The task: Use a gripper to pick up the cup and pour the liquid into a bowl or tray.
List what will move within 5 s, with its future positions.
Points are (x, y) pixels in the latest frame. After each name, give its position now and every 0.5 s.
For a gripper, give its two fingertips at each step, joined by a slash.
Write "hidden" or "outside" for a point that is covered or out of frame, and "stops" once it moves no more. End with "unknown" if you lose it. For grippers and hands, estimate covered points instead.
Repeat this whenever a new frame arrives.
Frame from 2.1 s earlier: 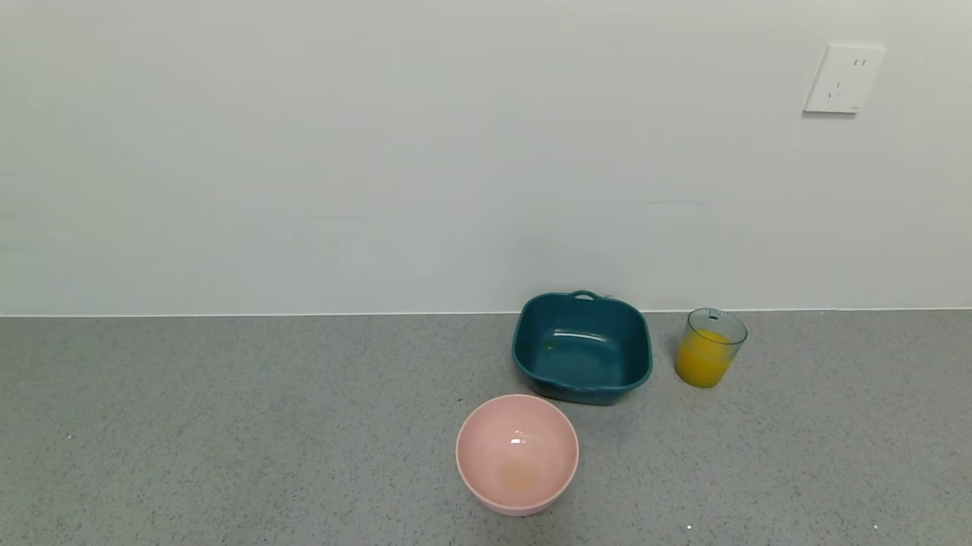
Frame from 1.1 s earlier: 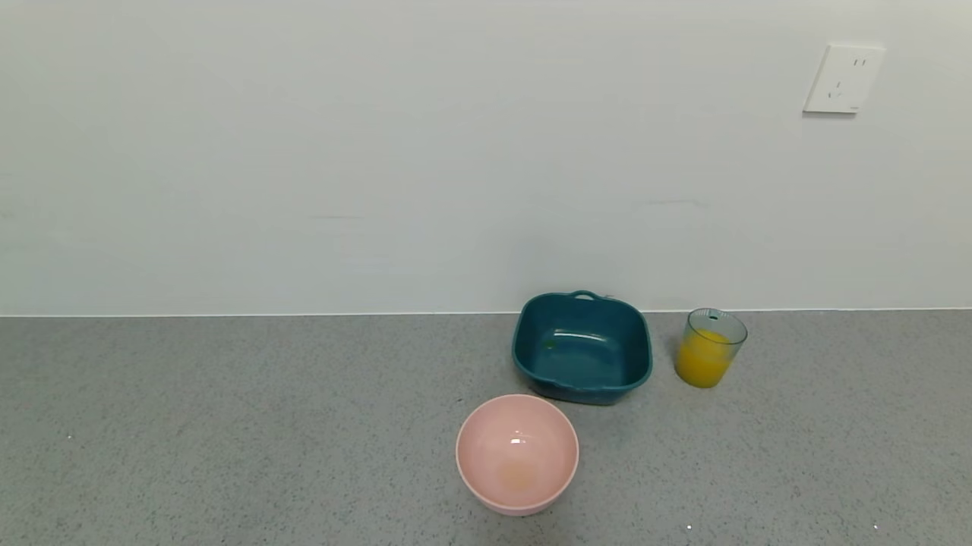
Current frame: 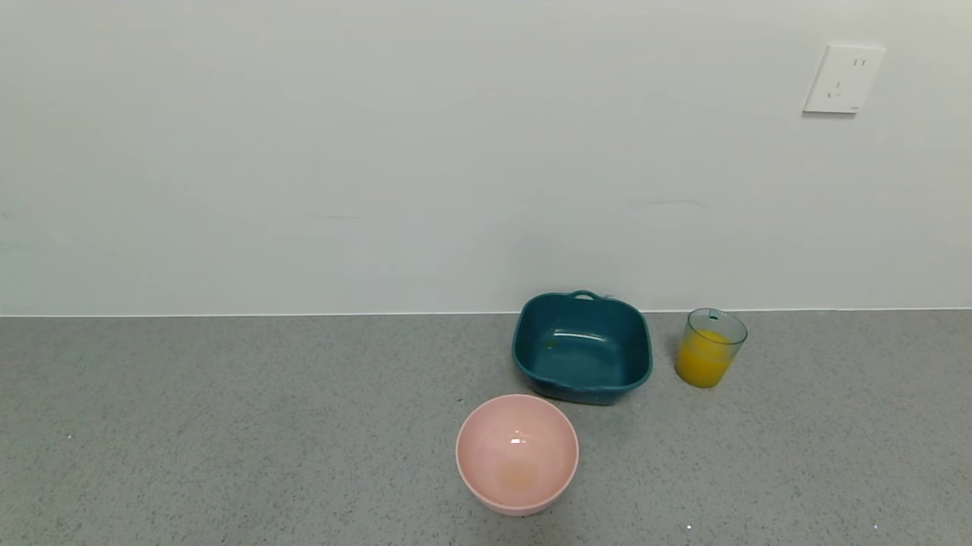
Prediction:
robot's right gripper: outside outside (845, 366)/(933, 357) (760, 382)/(833, 377) (721, 383)/(787, 381) (701, 371)/(763, 371) (689, 367)/(748, 368) (683, 361)/(740, 363) (681, 355)/(737, 358) (677, 353)/(732, 356) (677, 349)/(732, 351)

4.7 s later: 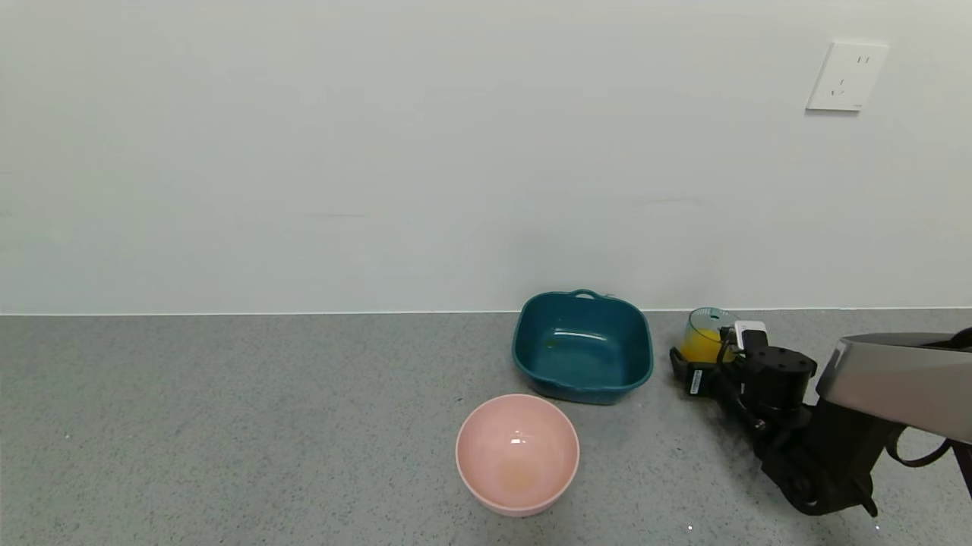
translucent blue cup: (709, 347) (709, 347) (709, 347) (709, 347) (709, 346) (709, 346) (709, 346) (712, 341) (717, 331) (722, 318) (724, 302)
robot's right gripper: (677, 352)/(732, 355) (676, 349)/(731, 350) (675, 346)/(730, 347) (675, 346)/(729, 348) (676, 343)/(730, 345) (681, 343)/(724, 344) (681, 343)/(725, 344) (682, 339)/(726, 341) (685, 331)/(730, 331) (691, 319)/(739, 318) (690, 306)/(741, 304)

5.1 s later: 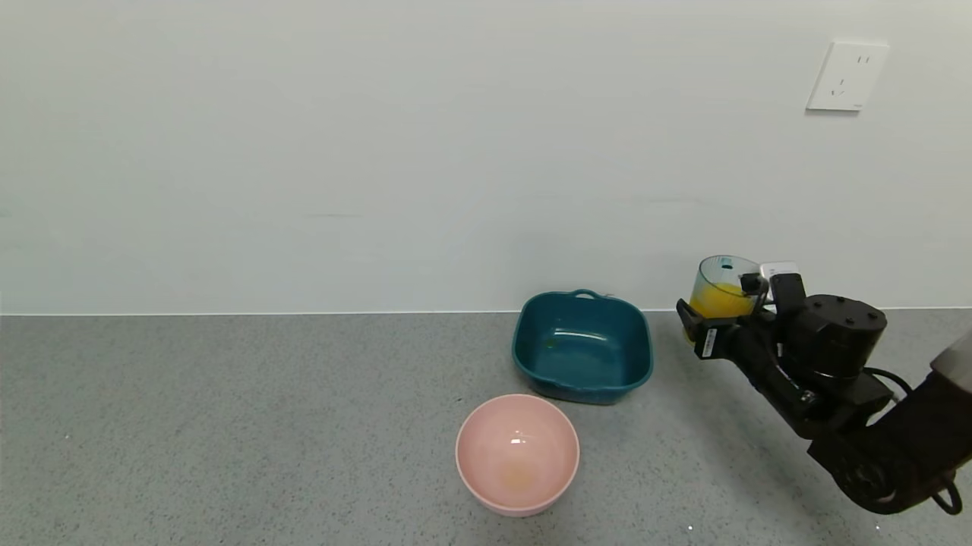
translucent blue cup: (721, 300) (689, 307) (658, 323) (639, 337) (621, 352) (612, 363) (602, 373) (596, 379) (594, 379) (587, 391) (584, 397)
robot's right gripper: (684, 305)/(736, 301) (653, 315)/(707, 308) (623, 333)/(678, 319) (607, 350)/(661, 329) (594, 369)/(645, 341) (592, 387)/(638, 352) (585, 399)/(628, 360) (581, 402)/(622, 361) (582, 402)/(620, 358) (580, 409)/(612, 361) (582, 416)/(607, 365)

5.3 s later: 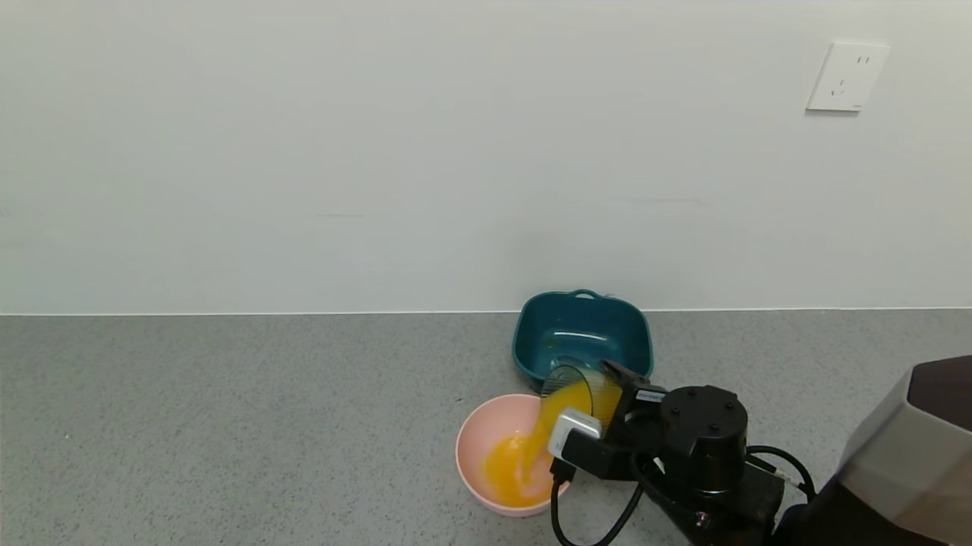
translucent blue cup: (583, 402) (584, 398) (585, 395) (582, 394) (579, 394) (576, 392) (573, 388) (573, 386) (573, 385) (573, 385) (579, 377)
robot's right gripper: (585, 416)/(605, 364) (591, 410)/(609, 360) (591, 403)/(607, 351) (590, 396)/(602, 345) (589, 398)/(597, 347) (587, 395)/(590, 345) (582, 388)/(580, 339) stops

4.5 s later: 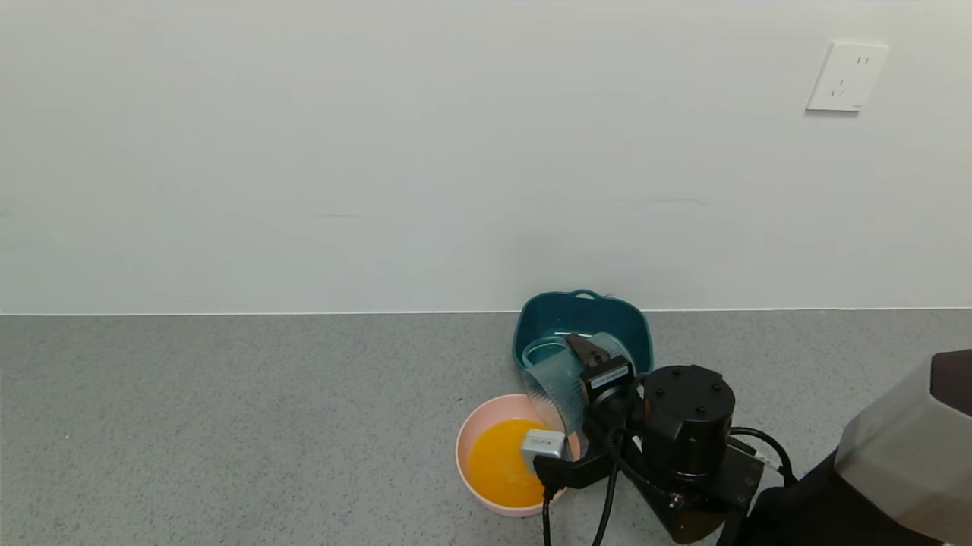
translucent blue cup: (573, 385) (580, 377) (584, 371) (593, 361) (619, 355) (656, 364) (691, 361) (720, 347) (744, 337) (761, 328) (757, 333)
robot's right gripper: (583, 385)/(573, 339) (587, 382)/(577, 335) (589, 375)/(592, 325) (594, 371)/(611, 320) (614, 367)/(651, 318) (638, 388)/(692, 350) (652, 377)/(718, 356) (665, 354)/(735, 349) (694, 340)/(760, 342) (722, 330)/(783, 336) (725, 333)/(780, 340)

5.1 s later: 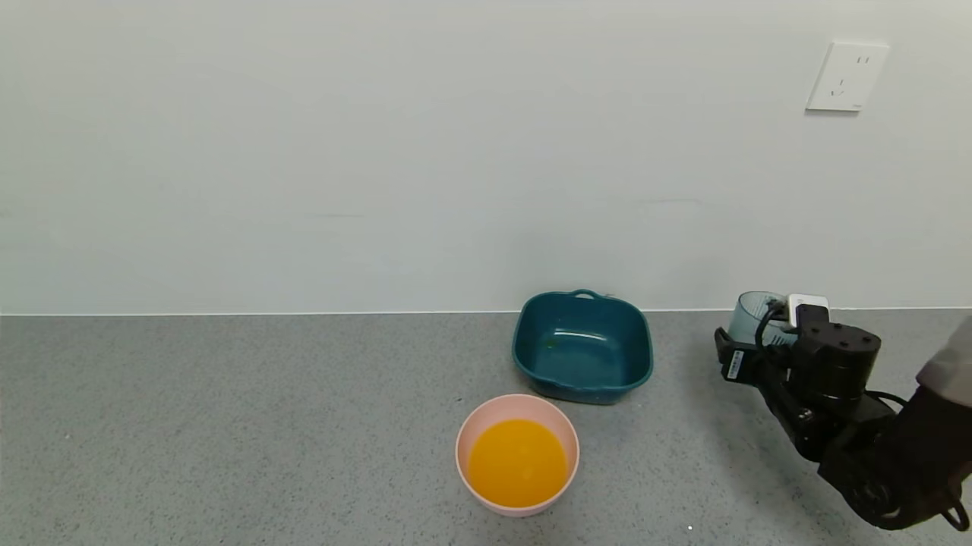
translucent blue cup: (756, 334) (748, 335) (738, 339) (732, 344) stops
robot's right gripper: (726, 334)/(780, 342) (719, 336)/(770, 343) (710, 336)/(758, 343) (708, 342)/(755, 348) (707, 343)/(754, 349) (704, 342)/(759, 349) (713, 340)/(775, 346) (744, 329)/(821, 332) (815, 357)/(908, 349) (933, 404)/outside outside

